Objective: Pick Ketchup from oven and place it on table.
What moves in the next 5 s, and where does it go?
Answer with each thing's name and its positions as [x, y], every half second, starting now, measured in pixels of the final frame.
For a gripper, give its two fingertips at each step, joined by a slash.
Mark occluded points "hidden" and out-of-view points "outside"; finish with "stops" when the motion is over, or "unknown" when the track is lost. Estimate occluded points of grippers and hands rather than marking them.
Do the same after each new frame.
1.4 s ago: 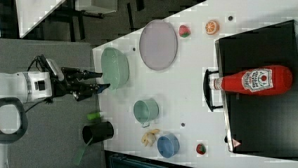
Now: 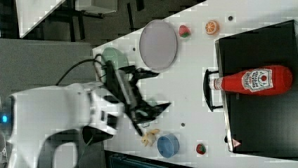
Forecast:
red ketchup bottle: [255, 81] [255, 81] [255, 81] [255, 83] [242, 81] [199, 74] [157, 66] [130, 66] [125, 75] [138, 86] [165, 96]
black robot gripper: [159, 74]/[171, 103] [201, 72]/[210, 104] [241, 71]/[247, 105] [247, 71]/[253, 102] [238, 69]/[245, 97] [197, 61]/[205, 87] [155, 53]/[165, 76] [130, 54]/[141, 74] [124, 66]/[136, 81] [137, 78]/[148, 90] [164, 88]/[174, 101]

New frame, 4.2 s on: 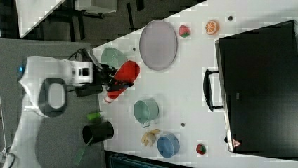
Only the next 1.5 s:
red ketchup bottle: [123, 80] [151, 91] [169, 97] [179, 99]
black robot gripper: [122, 72]/[134, 84] [151, 83]/[162, 96] [166, 88]/[176, 101] [170, 86]/[178, 102]

